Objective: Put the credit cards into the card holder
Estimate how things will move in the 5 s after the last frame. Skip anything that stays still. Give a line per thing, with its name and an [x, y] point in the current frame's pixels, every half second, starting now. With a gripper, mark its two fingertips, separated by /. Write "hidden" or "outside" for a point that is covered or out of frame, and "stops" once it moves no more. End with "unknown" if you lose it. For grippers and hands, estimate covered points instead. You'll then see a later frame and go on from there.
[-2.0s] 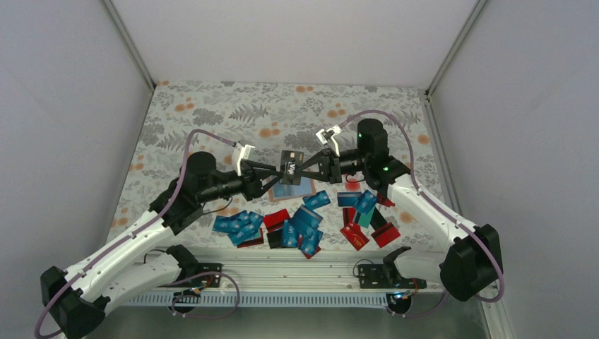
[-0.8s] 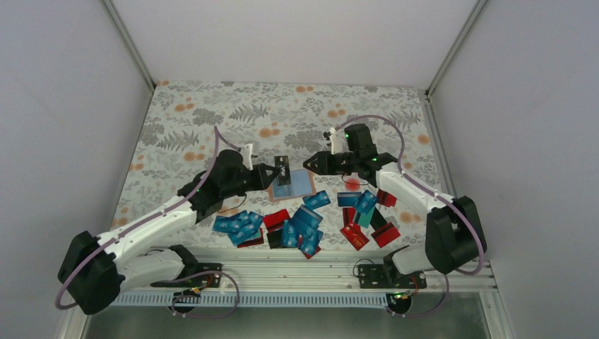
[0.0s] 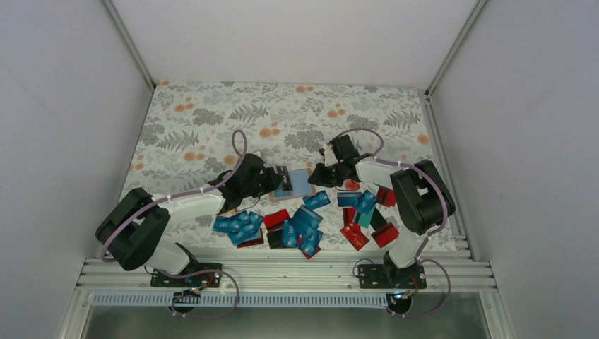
black VIP card: [284, 178] [283, 179] [283, 179] [283, 182] [284, 184] [285, 184] [286, 184] [288, 184] [294, 184] [298, 185] [300, 188]
robot's left gripper: [281, 178]/[281, 177] [281, 178]/[282, 178] [282, 178]/[282, 178] [282, 181]/[283, 181] [283, 184]/[283, 184] [285, 185]/[286, 185] [287, 184]/[287, 184] [289, 184]/[289, 184] [294, 184]/[295, 183] [297, 183]/[297, 183] [293, 187]/[304, 183]

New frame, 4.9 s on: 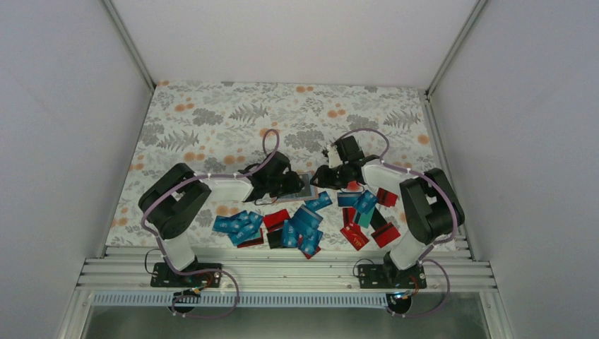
robot's left gripper: [294, 187]/[304, 184] [294, 181]/[300, 180] [297, 186]/[297, 185] [298, 186]/[299, 186] [294, 181]/[294, 181] [269, 180]/[269, 180] [252, 195]/[252, 195] [273, 216]/[281, 218] [288, 230]/[312, 238] [276, 238]/[303, 246] [277, 236]/[301, 241]
robot's right gripper: [311, 182]/[318, 183] [305, 180]/[314, 182] [304, 187]/[313, 189] [302, 187]/[311, 189] [297, 182]/[306, 185] [281, 182]/[290, 184] [267, 185]/[278, 186] [289, 193]/[303, 192] [311, 217]/[332, 219] [317, 212]/[340, 214] [319, 210]/[342, 213]

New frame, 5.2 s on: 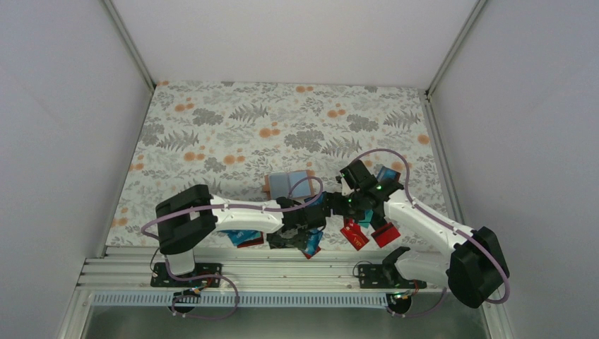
red credit card: [309, 246] [309, 246] [309, 246] [309, 246] [309, 246] [309, 246] [309, 246] [309, 246] [309, 246] [309, 246] [311, 234]
blue credit card: [311, 242] [311, 242] [311, 242] [311, 242] [311, 242] [311, 242] [311, 242] [311, 242] [311, 241] [312, 240] [317, 228]
robot's left gripper: [278, 236]/[300, 241] [281, 236]/[297, 240] [278, 223]/[296, 225] [285, 207]/[298, 212] [290, 204]/[297, 214] [287, 198]/[302, 206] [284, 215]/[304, 224] [300, 229]/[307, 232] [304, 235]/[309, 237] stops
robot's right gripper: [319, 210]/[343, 213] [320, 209]/[344, 212] [316, 202]/[338, 205] [305, 190]/[319, 194] [306, 182]/[313, 182] [313, 175]/[323, 176] [320, 201]/[334, 205] [320, 246]/[330, 252] [315, 250]/[325, 257] [310, 249]/[317, 255] [311, 246]/[315, 250]

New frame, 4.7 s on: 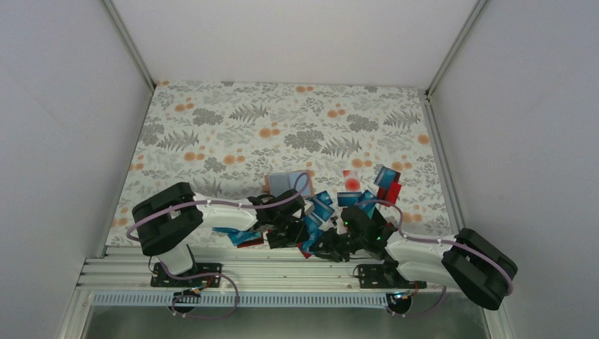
red credit card: [309, 246] [314, 222] [319, 198] [321, 173] [318, 153] [316, 147] [317, 147] [315, 150] [305, 159] [296, 165] [290, 168]
blue credit card: [313, 240] [320, 217] [328, 195] [334, 171] [334, 152] [333, 147] [334, 148] [335, 153] [339, 175] [343, 205] [339, 207]
blue striped card: [308, 221] [306, 213] [304, 206] [302, 200] stops
robot's left gripper: [304, 237]/[308, 239] [307, 239]/[309, 240] [303, 216]/[309, 218] [295, 180]/[306, 182] [297, 167]/[307, 164] [309, 155]/[312, 154] [308, 149]/[310, 148] [314, 147]/[314, 147] [307, 161]/[307, 161] [290, 164]/[291, 164] [278, 167]/[279, 167]
robot's right gripper: [310, 249]/[316, 254] [313, 245]/[315, 247] [319, 221]/[320, 221] [332, 185]/[333, 185] [332, 161]/[332, 161] [330, 155]/[331, 155] [331, 155]/[331, 155] [330, 158]/[331, 158] [332, 173]/[333, 173] [337, 195]/[347, 203] [326, 182]/[337, 188]

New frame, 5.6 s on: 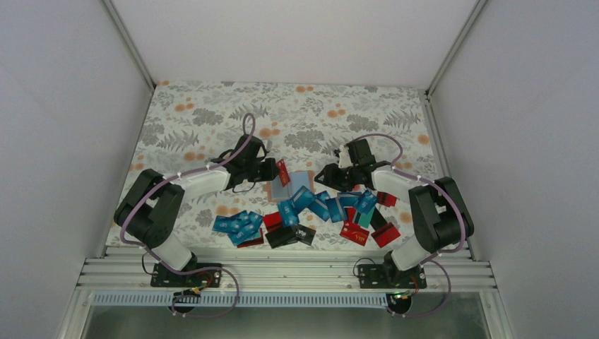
tan card holder with blue sleeves: [289, 184] [289, 184] [289, 184] [289, 184] [285, 182] [282, 180] [281, 180] [279, 180] [277, 181] [279, 180] [285, 178]
red credit card: [283, 172] [285, 175] [288, 178] [292, 182] [292, 180] [291, 176] [291, 176] [289, 177] [286, 177] [288, 177] [295, 176]
robot's left gripper: [279, 171]/[279, 171] [281, 171]/[281, 171] [284, 175]/[285, 175] [287, 184]/[287, 184] [287, 178]/[287, 177] [284, 174]/[284, 174] [286, 174]/[288, 174] [273, 175]/[288, 173] [245, 181]/[266, 183] [239, 185]/[256, 189] [250, 178]/[264, 182]
robot's right gripper: [315, 179]/[324, 183] [314, 181]/[322, 185] [314, 181]/[322, 184] [311, 184]/[318, 187] [303, 176]/[308, 178] [299, 172]/[304, 174] stops

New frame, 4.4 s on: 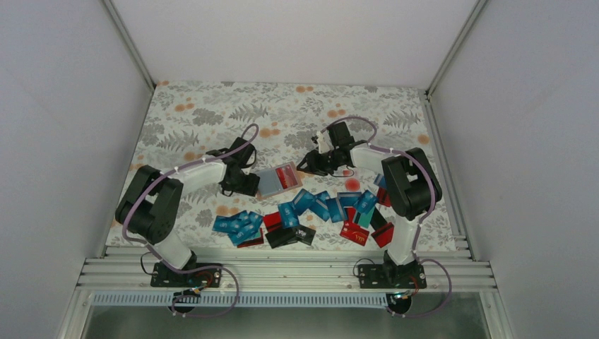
tan card holder with blue sleeves: [278, 181] [283, 178] [291, 176] [296, 176] [295, 176] [293, 177] [292, 178] [289, 181] [285, 183] stops
red credit card: [286, 177] [292, 177] [302, 175] [306, 174] hidden hidden hidden hidden hidden hidden hidden
robot's left gripper: [239, 187]/[256, 190] [245, 180]/[261, 184] [265, 175]/[272, 178] [271, 177]/[271, 177] [272, 180]/[272, 180] [274, 179]/[275, 179] [275, 180]/[275, 180] [276, 179]/[276, 180] [274, 181]/[274, 181] [267, 182]/[267, 182] [271, 184]/[273, 184]
robot's right gripper: [297, 168]/[304, 171] [297, 169]/[304, 171] [295, 168]/[302, 170] [296, 169]/[303, 171] [308, 167]/[320, 170] [305, 173]/[315, 177] [297, 167]/[306, 171] [280, 175]/[287, 177] [278, 176]/[286, 178] [277, 176]/[285, 178] [274, 178]/[281, 180]

